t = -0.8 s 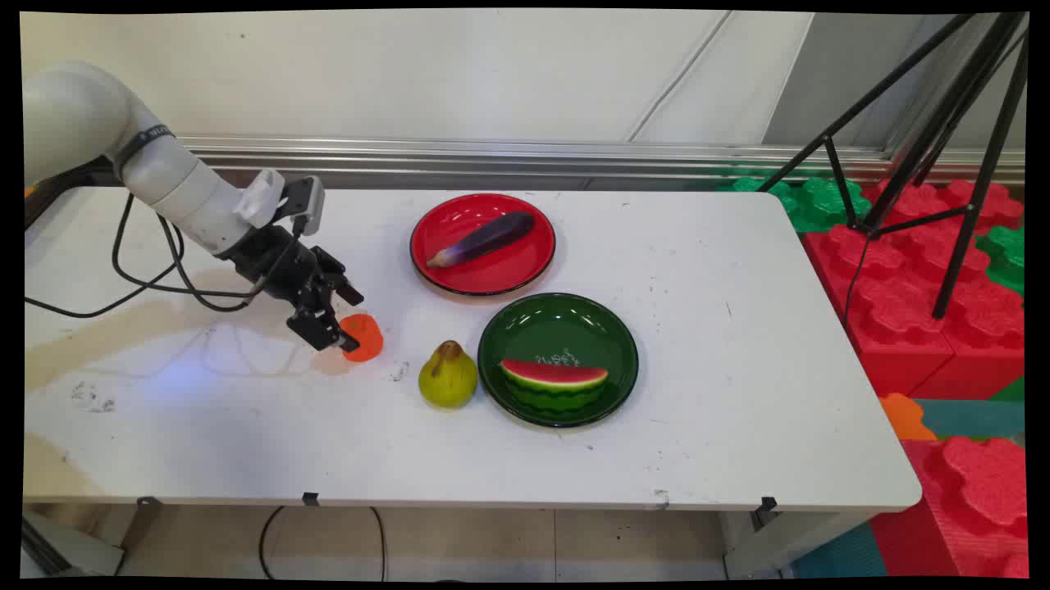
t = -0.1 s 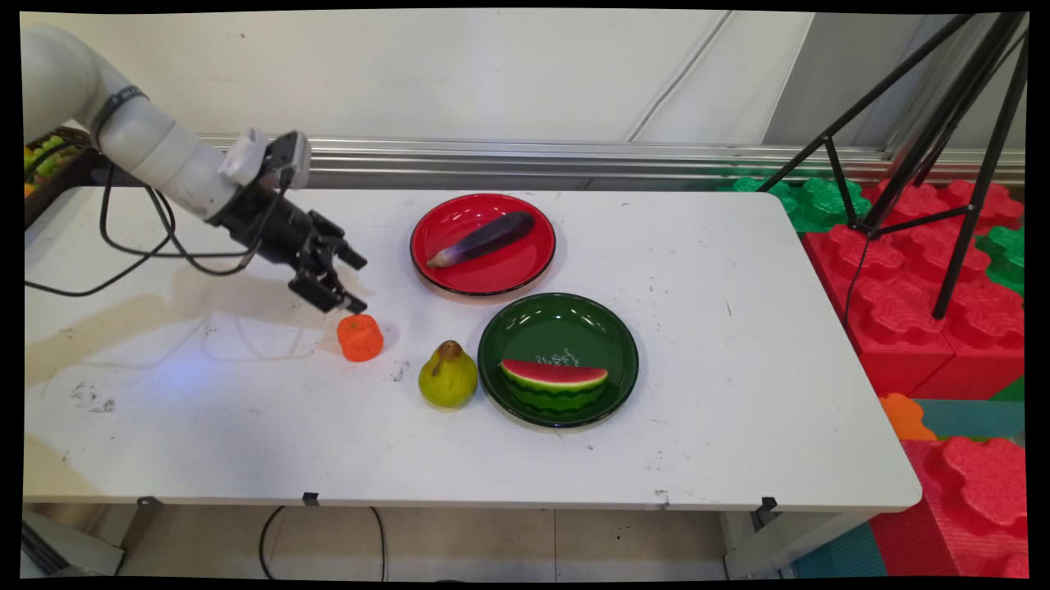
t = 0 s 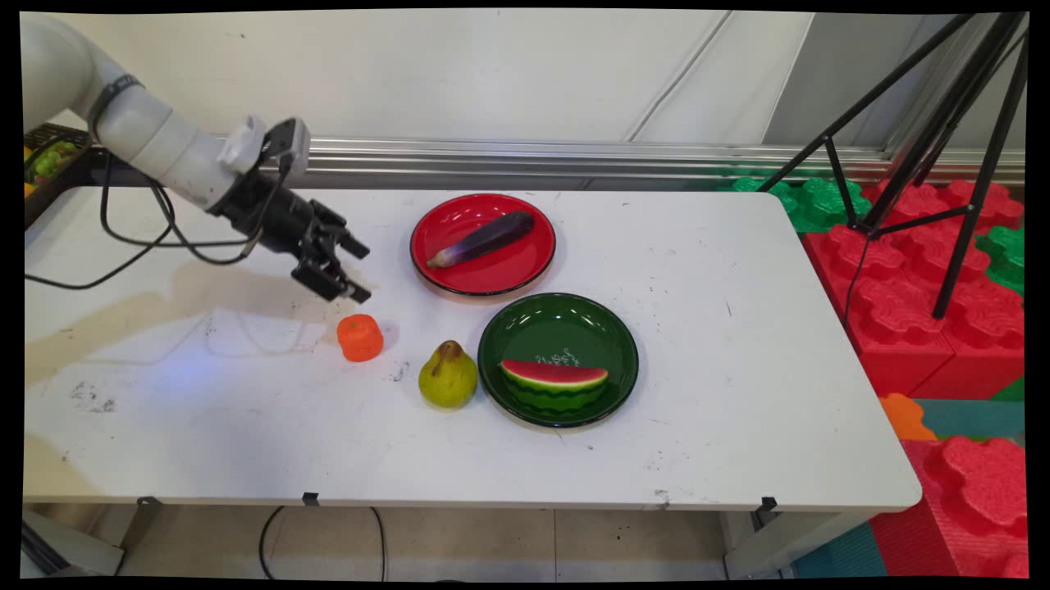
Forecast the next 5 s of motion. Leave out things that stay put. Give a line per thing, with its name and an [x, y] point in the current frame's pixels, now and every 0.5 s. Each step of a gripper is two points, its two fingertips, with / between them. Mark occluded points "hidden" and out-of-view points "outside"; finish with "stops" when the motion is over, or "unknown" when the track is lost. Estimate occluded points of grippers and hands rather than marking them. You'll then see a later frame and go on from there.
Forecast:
purple eggplant: [484, 239] [484, 239] [484, 239] [484, 239] [484, 239] [485, 238] [487, 237] [484, 233] [475, 222] [455, 208] [417, 202]
black robot gripper: [366, 297]/[366, 252] [390, 261]/[386, 217] [416, 228]/[408, 186] [446, 231]/[434, 191] [461, 247]/[451, 209] [468, 253]/[460, 222] [473, 251]/[465, 230] [473, 248]/[464, 230] [462, 238]/[454, 220] [441, 225]/[434, 207] [405, 220]/[399, 202]

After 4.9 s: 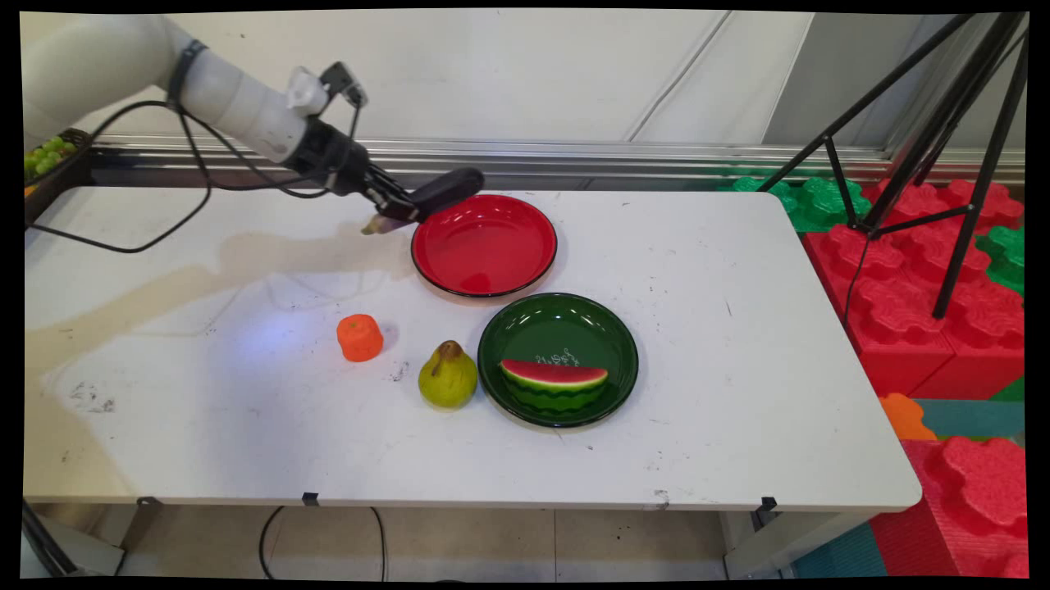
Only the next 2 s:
purple eggplant: [427, 198] [391, 214] [356, 229] [348, 252] [343, 277]
black robot gripper: [413, 216]/[409, 198] [380, 231]/[374, 213] [347, 246]/[339, 228] [341, 270]/[334, 252] [340, 296]/[333, 278]

